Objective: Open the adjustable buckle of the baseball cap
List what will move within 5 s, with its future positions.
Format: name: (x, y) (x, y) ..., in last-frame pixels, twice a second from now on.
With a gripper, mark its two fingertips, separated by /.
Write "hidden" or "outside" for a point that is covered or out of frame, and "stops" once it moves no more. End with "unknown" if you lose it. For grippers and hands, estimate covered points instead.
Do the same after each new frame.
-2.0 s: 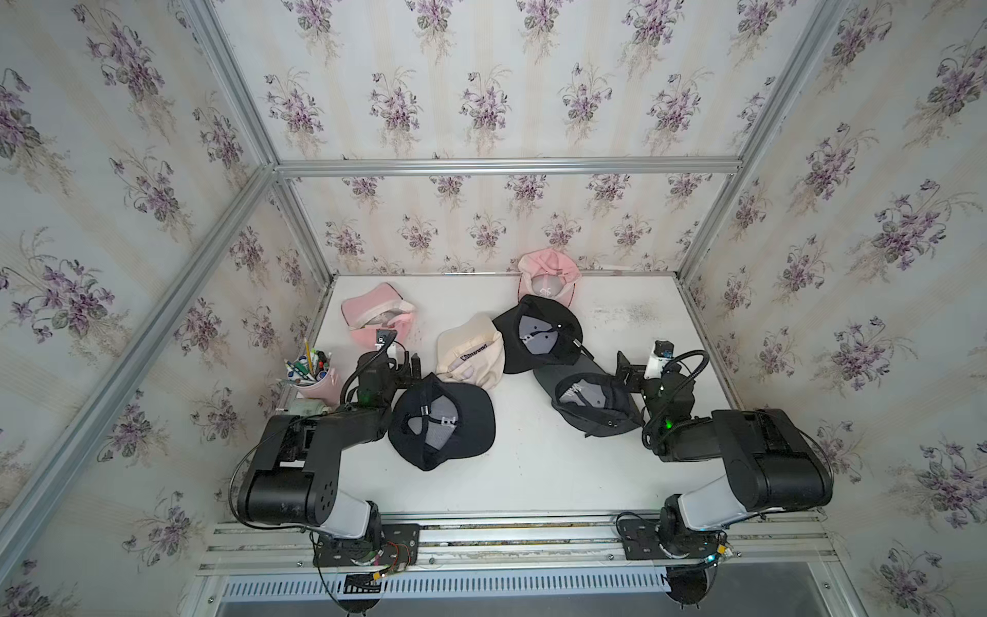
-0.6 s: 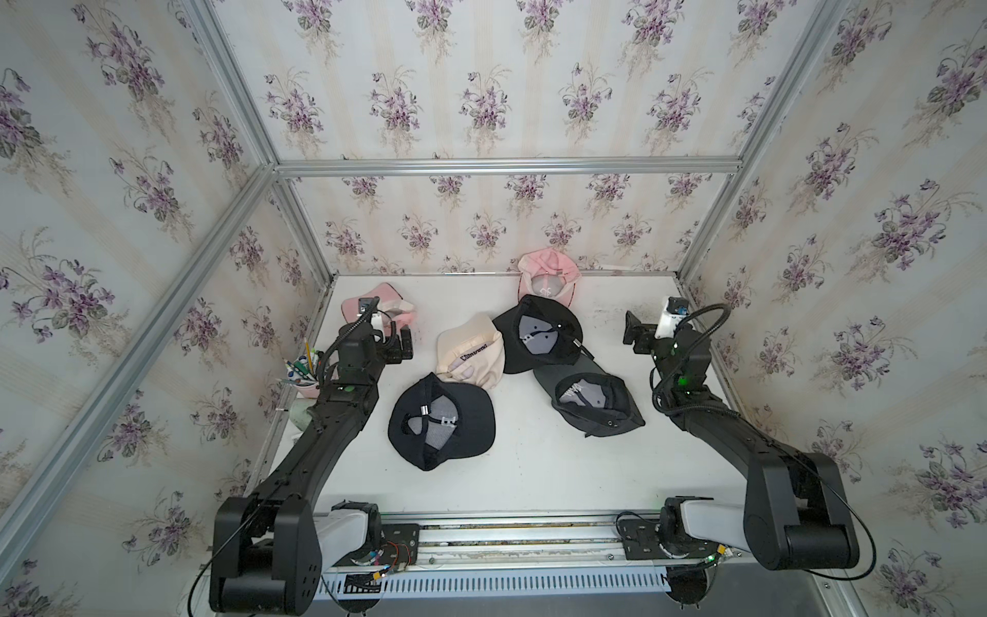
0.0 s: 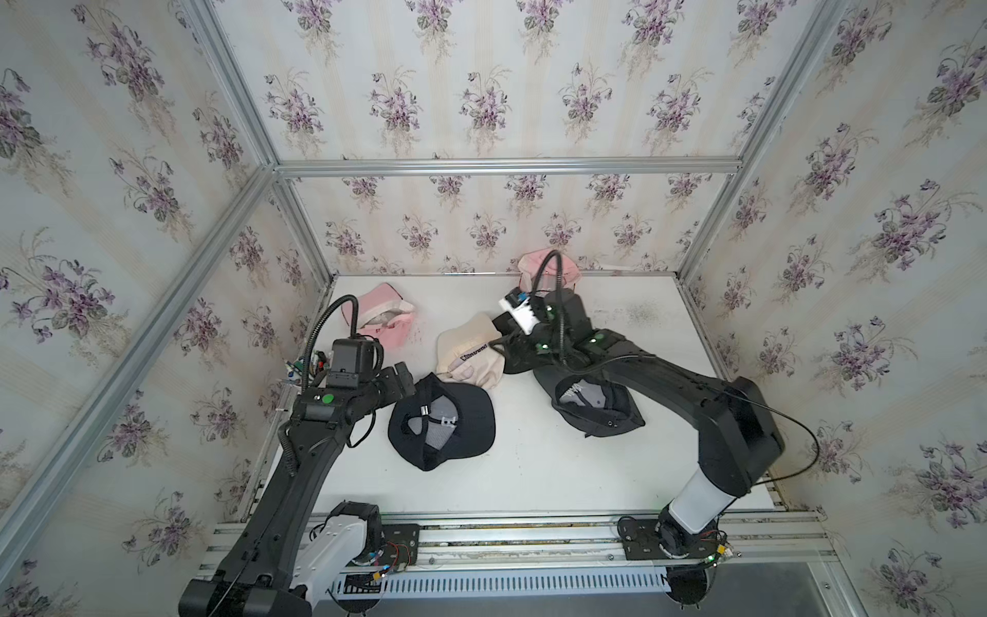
navy cap with letter R: (441, 421) (441, 421) (436, 416) (440, 400) (465, 359) (485, 348) (502, 344) (520, 341) (505, 368) (490, 412) (486, 428)
cream cap: (470, 352) (470, 352) (470, 352) hidden hidden hidden hidden hidden hidden (501, 383) (500, 390)
robot's left gripper: (373, 394)/(410, 378) (373, 399)/(410, 378) (366, 380)/(406, 361) (364, 337)/(406, 324) (390, 292)/(430, 290) (466, 274)/(498, 300) (491, 298)/(513, 323) (491, 292)/(507, 309) (479, 314)/(482, 317) (468, 364)/(469, 365) (463, 389)/(464, 390)
robot's right gripper: (491, 344)/(509, 323) (434, 398)/(445, 372) (440, 394)/(443, 387) (443, 383)/(444, 381) (473, 339)/(474, 339) (514, 314)/(515, 313) (530, 310)/(531, 310) (532, 318)/(533, 317) (521, 345)/(521, 345) (499, 387)/(499, 386) (490, 401)/(493, 400)

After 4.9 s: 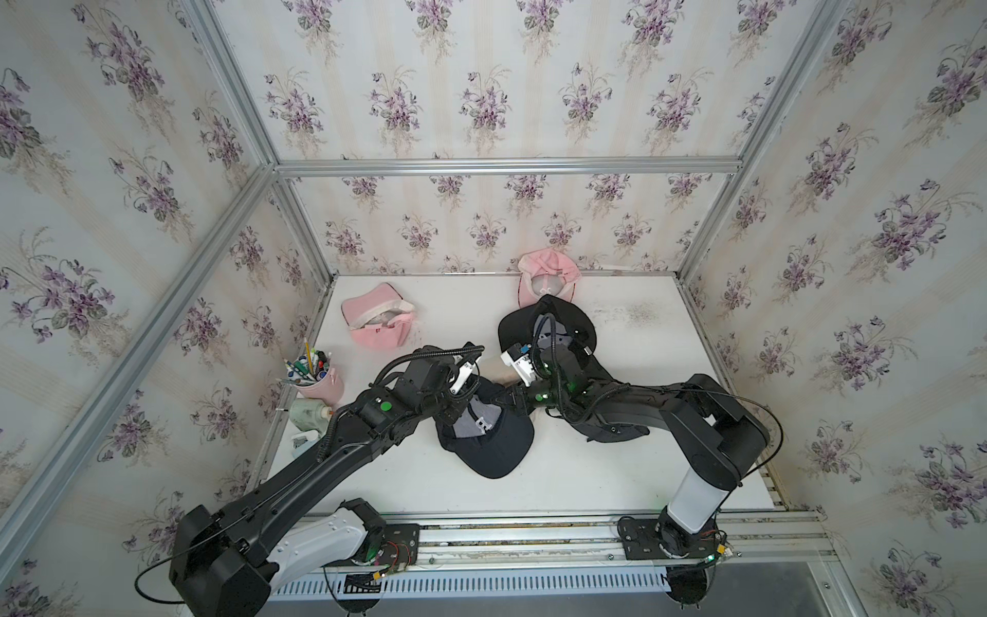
navy cap with letter R: (487, 429) (483, 427) (478, 426) (485, 418) (490, 408) (494, 400) (498, 394) (502, 387) (508, 376) (511, 364) (512, 350)
robot's left gripper: (464, 387)/(465, 388) (460, 392)/(461, 392) (464, 392)/(464, 393) (480, 379)/(481, 380) (487, 371)/(491, 376) (489, 344)/(507, 367) (501, 323)/(523, 341) (513, 326)/(519, 331) (507, 325)/(508, 326) (494, 317)/(513, 331) (451, 282)/(489, 305)
robot's right gripper: (491, 401)/(493, 400) (489, 395)/(497, 387) (496, 393)/(507, 379) (492, 386)/(500, 369) (497, 369)/(497, 367) (502, 354)/(502, 354) (503, 351)/(503, 351) (504, 349)/(504, 349) (514, 337)/(514, 337) (514, 330)/(515, 329) (513, 310)/(513, 310)

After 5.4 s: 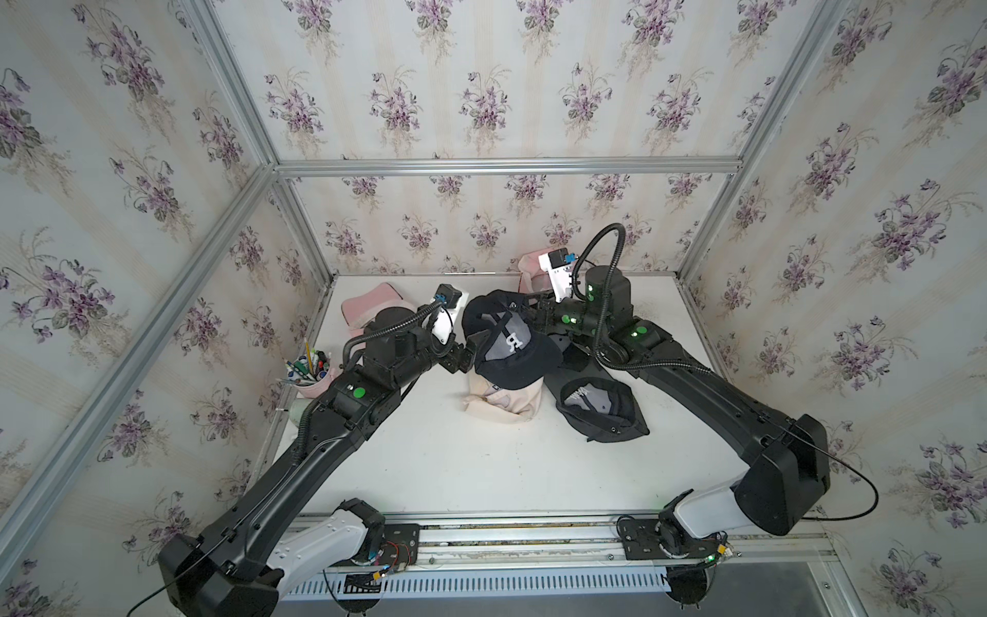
navy cap with letter R: (512, 339) (513, 336) (514, 339) (512, 346) (508, 361) (511, 364) (515, 362) (521, 355) (531, 343) (540, 333) (545, 321)
robot's left gripper: (458, 311)/(489, 333) (491, 314)/(518, 340) (504, 310)/(515, 321) (503, 317)/(504, 318) (507, 323)/(508, 324) (513, 327)/(514, 328) (516, 328)/(517, 329) (517, 329)/(518, 330) (514, 339)/(515, 340) (503, 319)/(522, 336) (502, 305)/(529, 326)
robot's right gripper: (514, 300)/(515, 300) (514, 299)/(514, 299) (516, 305)/(516, 304) (517, 314)/(523, 310) (517, 325)/(527, 313) (520, 326)/(523, 322) (525, 323)/(525, 323) (534, 311)/(535, 311) (547, 301)/(547, 301) (554, 290)/(554, 290) (560, 278)/(561, 278)

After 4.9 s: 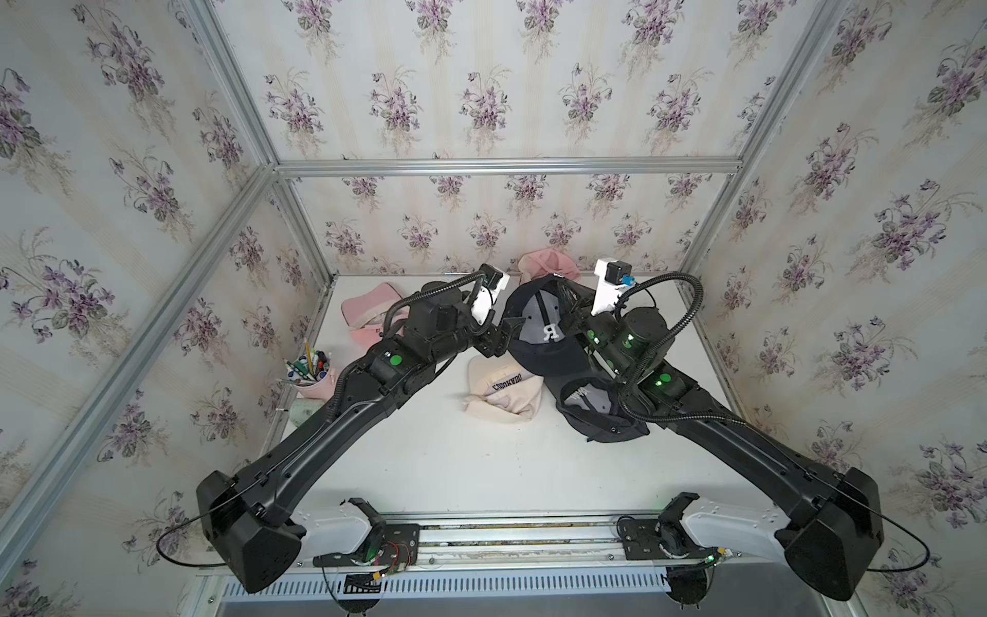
navy cap with letter R: (546, 325) (543, 302) (546, 294) (550, 290) (564, 296) (580, 303) (607, 309) (645, 319) (661, 334) (662, 349) (657, 350)
robot's left gripper: (498, 302)/(524, 321) (520, 322)/(546, 344) (549, 324)/(578, 345) (547, 315)/(577, 329) (552, 322)/(555, 323) (561, 317)/(562, 317) (590, 305)/(591, 305) (639, 324)/(640, 323) (649, 349)/(650, 349) (635, 368)/(654, 356) (628, 364)/(662, 357)
robot's right gripper: (561, 280)/(561, 280) (564, 260)/(564, 260) (568, 253)/(569, 253) (570, 254)/(571, 255) (567, 260)/(572, 261) (601, 251)/(628, 258) (649, 277)/(679, 287) (654, 306)/(683, 315) (645, 323)/(674, 329) (640, 334)/(669, 340) (638, 330)/(668, 335)

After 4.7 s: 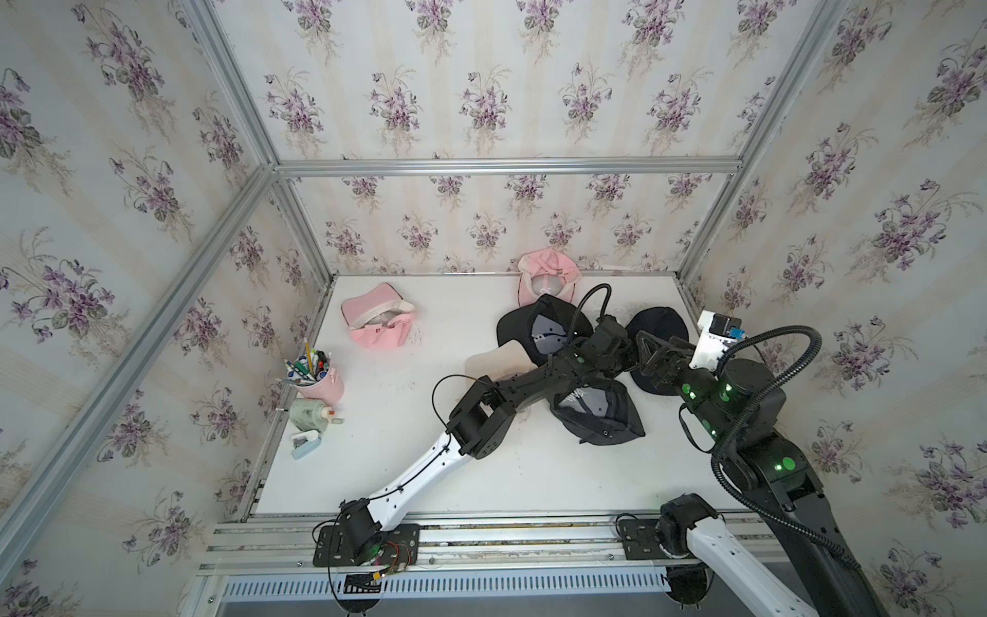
cream cap: (503, 378) (497, 381) (493, 387) (495, 387) (496, 387) (489, 385) (482, 381) (462, 362) (453, 354) (455, 349) (457, 346)
robot's left gripper: (630, 364)/(659, 352) (627, 352)/(662, 349) (577, 328)/(612, 339) (513, 357)/(547, 361) (512, 367)/(545, 366) (515, 375)/(526, 375) (493, 359)/(495, 359) (455, 329)/(457, 328) (435, 326)/(437, 324) stops
robot's right gripper: (640, 333)/(669, 338) (647, 322)/(679, 327) (624, 308)/(656, 312) (604, 303)/(632, 308) (604, 316)/(631, 321) (597, 322)/(624, 326) (577, 320)/(600, 322) (529, 322)/(548, 320) (502, 343)/(520, 332) (474, 374)/(492, 352) (451, 368)/(471, 347)

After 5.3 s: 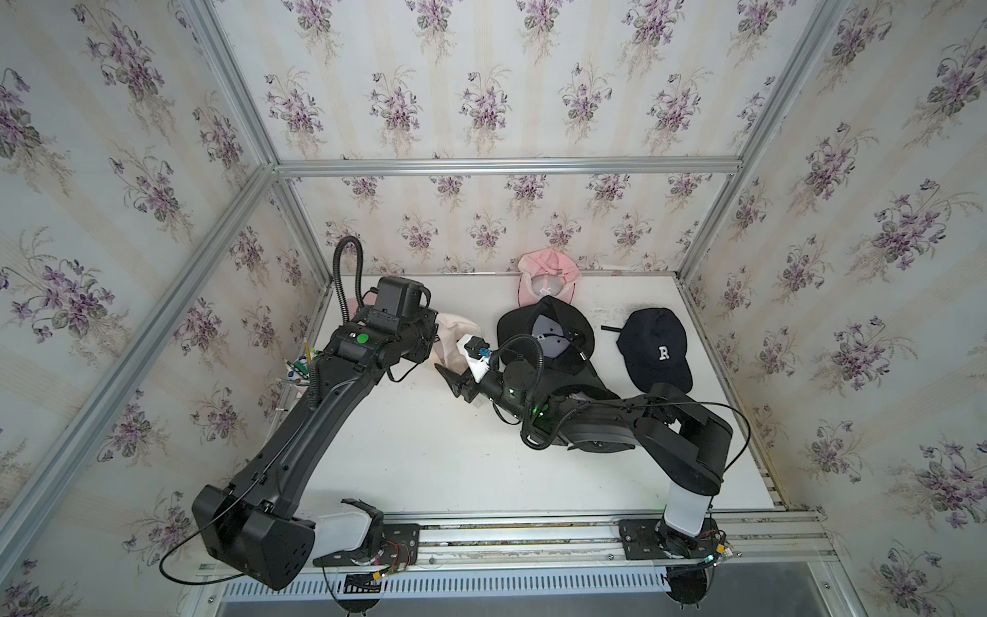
cream cap: (455, 347) (453, 345) (453, 349) (461, 343) (487, 345) (491, 354) (485, 359) (482, 357) (470, 347) (470, 338) (473, 332)
robot's left gripper: (432, 327)/(433, 325) (431, 327)/(431, 325) (427, 336)/(427, 333) (432, 341)/(444, 320) (422, 326)/(458, 315) (448, 327)/(483, 348) (450, 312)/(482, 332) (460, 317)/(470, 323) (461, 310)/(463, 311) (459, 295)/(461, 295) (459, 295)/(460, 295)
robot's right gripper: (435, 366)/(456, 344) (450, 346)/(473, 334) (474, 346)/(474, 345) (474, 321)/(475, 320) (481, 300)/(481, 299) (481, 312)/(481, 312) (477, 320)/(478, 320) (478, 322)/(479, 322) (494, 334)/(504, 318) (499, 371)/(516, 346) (513, 335)/(534, 321)

